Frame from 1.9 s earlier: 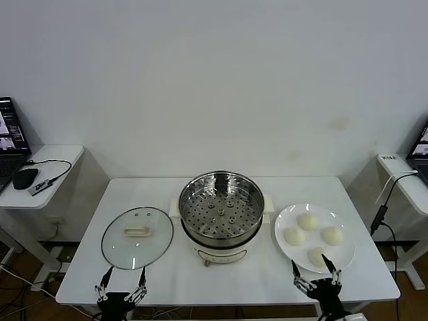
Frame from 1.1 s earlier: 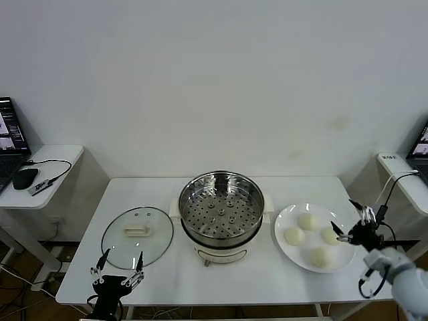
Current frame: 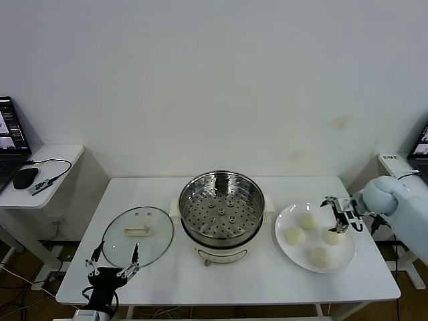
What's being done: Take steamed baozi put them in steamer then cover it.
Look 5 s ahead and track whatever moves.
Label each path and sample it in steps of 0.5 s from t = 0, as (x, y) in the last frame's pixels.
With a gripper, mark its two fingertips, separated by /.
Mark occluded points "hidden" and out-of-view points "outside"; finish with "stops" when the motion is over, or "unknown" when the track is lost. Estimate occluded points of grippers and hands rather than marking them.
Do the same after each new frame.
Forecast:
white baozi: (308, 221) (308, 221) (308, 221) (308, 221) (310, 207) (297, 191) (258, 185) (225, 182) (218, 187) stops
robot's left gripper: (105, 240)/(138, 243) (99, 239)/(132, 242) (97, 239)/(130, 241) (96, 239)/(130, 241) (97, 238)/(131, 241) (102, 234)/(135, 237) (98, 229)/(132, 232) (93, 229)/(127, 232) (93, 228)/(127, 231) (93, 228)/(128, 231) (94, 225)/(128, 228)
robot's right gripper: (321, 208)/(327, 231) (311, 210)/(317, 231) (308, 212)/(313, 230) (309, 216)/(313, 229) (313, 205)/(317, 218) (298, 163)/(303, 178) (245, 163)/(253, 177) (219, 178)/(231, 188) (213, 185)/(226, 191) (209, 180)/(230, 190) (244, 161)/(262, 180)

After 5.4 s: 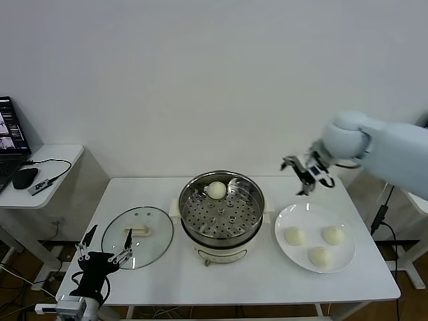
white baozi: (295, 236) (295, 236) (295, 236) (295, 236) (298, 231) (299, 207) (270, 183) (221, 186) (200, 199) (197, 205) (197, 205)
robot's left gripper: (97, 224)/(131, 228) (95, 222)/(129, 225) (92, 222)/(126, 226) (91, 222)/(125, 226) (90, 223)/(124, 226) (92, 220)/(126, 223) (92, 217)/(127, 222) (84, 217)/(119, 221) stops
robot's right gripper: (290, 177)/(302, 201) (305, 208)/(314, 233) (301, 221)/(307, 244) (293, 228)/(298, 248) (295, 229)/(299, 243) (304, 199)/(307, 213) (262, 171)/(264, 186) (214, 184)/(215, 199) (198, 196)/(198, 210) (200, 192)/(202, 215) (238, 179)/(244, 204)

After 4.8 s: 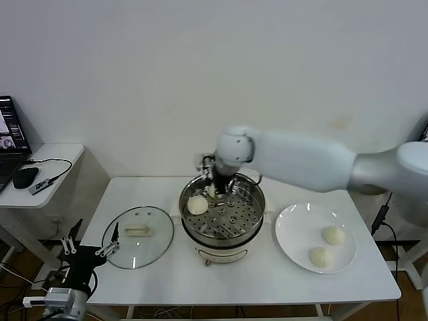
white baozi: (320, 257) (320, 257) (320, 257) (320, 257) (320, 257) (321, 255) (324, 238) (304, 191) (272, 202) (240, 213) (219, 221)
robot's left gripper: (82, 218)/(118, 221) (87, 219)/(122, 223) (88, 223)/(123, 227) (86, 226)/(121, 230) (85, 227)/(120, 231) (85, 227)/(120, 230) (86, 224)/(121, 228) (87, 221)/(122, 226) (81, 222)/(117, 226) (79, 222)/(115, 226) (79, 224)/(114, 227)
robot's right gripper: (216, 182)/(221, 206) (277, 190)/(286, 215) (317, 224)/(327, 250) (321, 241)/(331, 266) (321, 245)/(328, 267) (320, 248)/(325, 264) (323, 228)/(327, 244) (301, 180)/(305, 196) (247, 178)/(255, 194) (222, 207)/(235, 219) (212, 219)/(227, 228)

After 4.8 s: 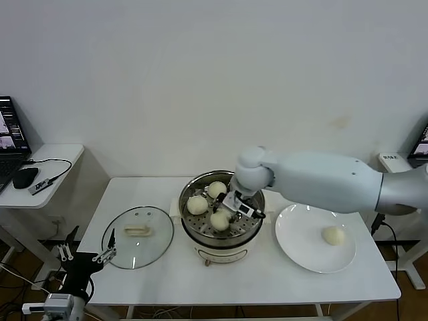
white baozi: (333, 235) (333, 235) (333, 235) (333, 235) (333, 235) (333, 235) (333, 235) (334, 234) (335, 218) (307, 193) (272, 182)
robot's right gripper: (215, 215)/(228, 225) (210, 217)/(229, 228) (217, 192)/(239, 208) (279, 181)/(291, 205) (325, 206)/(332, 231) (338, 219)/(344, 242) (333, 225)/(338, 247) (334, 228)/(337, 245) (338, 217)/(341, 232) (313, 179)/(316, 196) (262, 176)/(264, 194)

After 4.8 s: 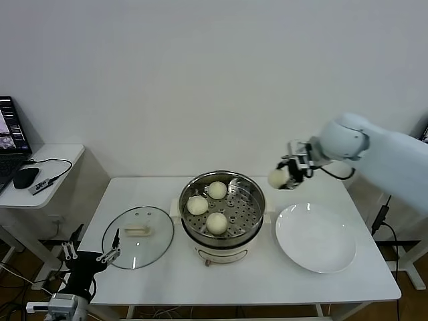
white baozi: (279, 178) (261, 188) (242, 199) (238, 201) (238, 202) stops
robot's left gripper: (84, 223)/(119, 227) (83, 223)/(118, 227) (82, 223)/(117, 226) (82, 222)/(117, 226) (82, 223)/(117, 226) (83, 222)/(119, 226) (87, 225)/(122, 229) (88, 225)/(121, 233) (112, 223)/(128, 240) (127, 223)/(131, 240) (131, 216)/(133, 232)
robot's right gripper: (279, 171)/(281, 189) (246, 187)/(247, 205) (240, 194)/(241, 211) (240, 193)/(240, 212) (241, 190)/(241, 213) (242, 182)/(240, 207) (253, 168)/(238, 190) (302, 176)/(276, 185) (353, 218)/(324, 218) (378, 244)/(345, 240) (382, 256)/(349, 251)

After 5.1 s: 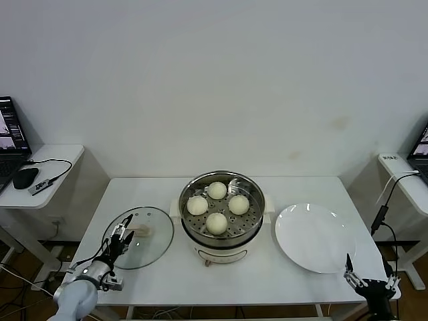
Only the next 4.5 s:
glass lid with cream handle: (138, 237) (138, 237) (136, 235) (133, 236) (123, 234) (110, 221) (135, 213) (173, 208) (195, 206) (214, 206)
robot's left gripper: (132, 214)/(134, 231) (134, 207)/(136, 223) (133, 205)/(135, 218) (132, 214)/(133, 217) (124, 212)/(124, 213) (104, 199)/(105, 200) (119, 183)/(121, 185) (163, 180)/(163, 182) (199, 173)/(199, 175) (215, 174)/(215, 176)
robot's right gripper: (383, 257)/(349, 252) (381, 260)/(348, 256) (378, 262)/(346, 257) (372, 262)/(341, 258) (364, 260)/(333, 258) (350, 253)/(320, 253) (343, 253)/(314, 254) (337, 254)/(309, 256) (331, 258)/(303, 261) (330, 259)/(302, 262)

